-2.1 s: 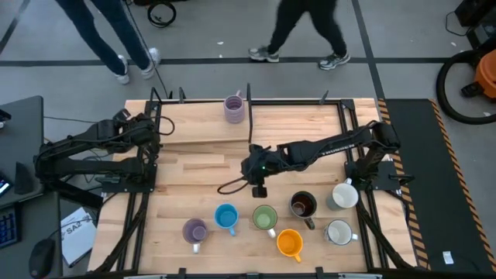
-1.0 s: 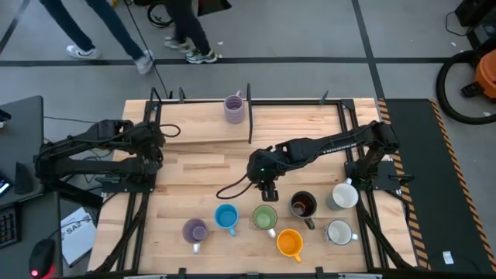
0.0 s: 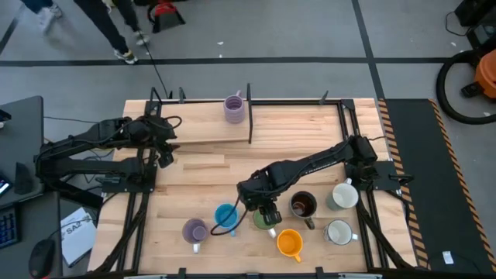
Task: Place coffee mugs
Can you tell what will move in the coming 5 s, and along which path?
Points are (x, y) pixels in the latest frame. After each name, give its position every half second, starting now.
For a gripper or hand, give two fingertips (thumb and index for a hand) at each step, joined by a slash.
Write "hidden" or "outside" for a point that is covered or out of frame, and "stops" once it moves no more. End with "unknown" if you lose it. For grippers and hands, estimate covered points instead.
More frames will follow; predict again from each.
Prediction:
green mug with white handle: (265, 219) (265, 219) (265, 219) (261, 213) (251, 191) (239, 162) (235, 153) (233, 145) (233, 136) (235, 131) (236, 131)
robot's left gripper: (177, 138)/(180, 146) (177, 138)/(180, 146) (177, 138)/(180, 146) (177, 138)/(180, 146) (179, 135)/(182, 143) (180, 134)/(184, 141) (194, 141)/(197, 149) stops
robot's right gripper: (263, 212)/(260, 203) (262, 211)/(260, 203) (263, 210)/(262, 205) (260, 205)/(260, 204) (250, 181)/(250, 181) (238, 150)/(238, 149) (238, 143)/(238, 142) (230, 138)/(230, 137) (234, 125)/(234, 123) (236, 120)/(236, 119) (237, 120)/(237, 119)

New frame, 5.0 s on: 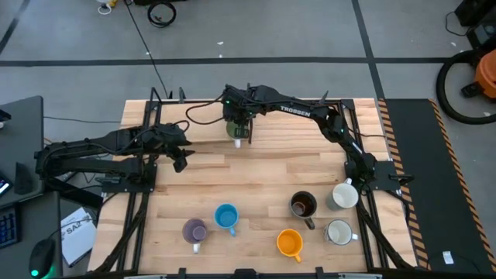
robot's left gripper: (192, 144)/(195, 151) (192, 144)/(195, 152) (193, 146)/(195, 154) (205, 150)/(205, 159) (219, 146)/(220, 155) (227, 149)/(227, 158) (234, 150)/(235, 158) (237, 151)/(239, 156) stops

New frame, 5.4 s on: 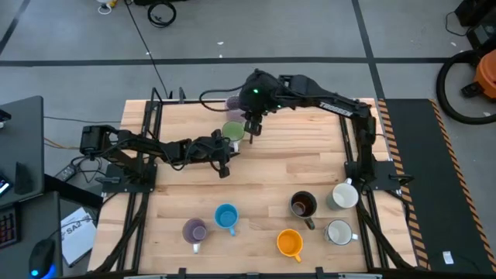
green mug with white handle: (233, 135) (236, 133) (231, 132) (231, 131) (234, 131) (236, 131) (236, 128) stops
robot's left gripper: (240, 151)/(240, 152) (241, 151)/(242, 153) (241, 149)/(242, 151) (241, 150)/(241, 151) (241, 147)/(242, 148) (244, 147)/(244, 149) (244, 144)/(244, 146) (244, 144)/(244, 146) (243, 141)/(243, 143) stops
robot's right gripper: (242, 117)/(244, 110) (254, 137)/(256, 129) (266, 152)/(269, 144) (269, 156)/(271, 149) (277, 152)/(280, 144) (284, 148)/(287, 141) stops

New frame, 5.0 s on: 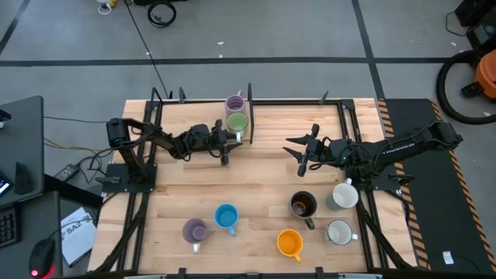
hand on the left: outside outside outside outside outside (250, 8)/(245, 13) (375, 21)/(369, 27) (401, 39)/(394, 44) (401, 56)/(395, 62) (401, 57)/(396, 62) (400, 53)/(394, 59)
hand on the right: outside outside outside outside outside outside outside (423, 57)/(415, 60) (416, 100)/(403, 100) (416, 100)/(405, 99) (419, 94)/(413, 91)
robot's left gripper: (242, 138)/(243, 143) (242, 139)/(244, 144) (240, 139)/(241, 145) (237, 141)/(238, 147) (230, 142)/(232, 148) (223, 156)/(224, 161) (213, 171)/(214, 176) (213, 185)/(214, 191) (217, 200)/(215, 207) (217, 204)/(212, 208) (216, 205)/(211, 204)
robot's right gripper: (283, 147)/(286, 139) (283, 147)/(285, 140) (283, 148)/(285, 140) (283, 147)/(285, 140) (283, 148)/(285, 140) (282, 148)/(285, 141) (280, 150)/(282, 143) (275, 150)/(277, 143) stops

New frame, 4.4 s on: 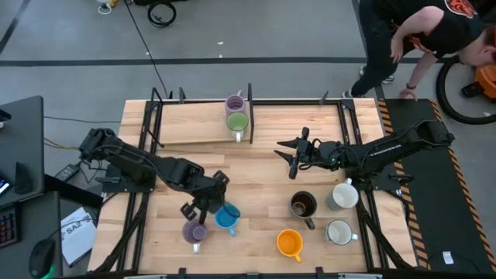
blue mug: (226, 217) (226, 217) (226, 217) (226, 217) (226, 215) (226, 208) (222, 184) (215, 163) (207, 143) (198, 122) (208, 108)
black floor mat with orange striped edges: (436, 190) (437, 188) (439, 160) (426, 90) (373, 66) (308, 8) (277, 4) (261, 5) (249, 8) (236, 11) (236, 11)
hand on the left: (401, 57)/(396, 63) (401, 55)/(395, 60) (397, 47)/(391, 53) outside outside outside outside outside outside outside outside
hand on the right: (416, 101)/(405, 100) (414, 99)/(408, 96) (430, 71)/(425, 68) (400, 28)/(394, 31) (364, 8)/(360, 10) outside outside outside outside outside outside
robot's left gripper: (217, 202)/(213, 207) (215, 204)/(210, 204) (217, 213)/(213, 211) (219, 216)/(215, 213) (218, 215)/(217, 214) (218, 204)/(217, 204) (210, 191)/(209, 192) (206, 175)/(206, 176) (208, 163)/(209, 164) (205, 129)/(206, 130) (213, 113)/(213, 114)

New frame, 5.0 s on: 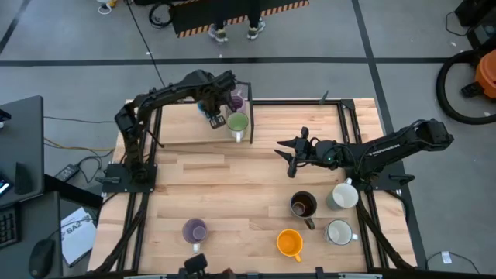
black floor mat with orange striped edges: (236, 11) (236, 11) (236, 11) (236, 11) (236, 11) (236, 11) (236, 11) (236, 11) (247, 7) (253, 4) (254, 4)
robot's left gripper: (213, 113)/(213, 114) (214, 109)/(214, 110) (217, 110)/(217, 111) (218, 111)/(218, 112) (214, 111)/(215, 112) (216, 112)/(217, 113) (216, 112)/(218, 116) (216, 108)/(219, 113) (207, 114)/(211, 120) (205, 161)/(206, 168) (197, 199)/(198, 206)

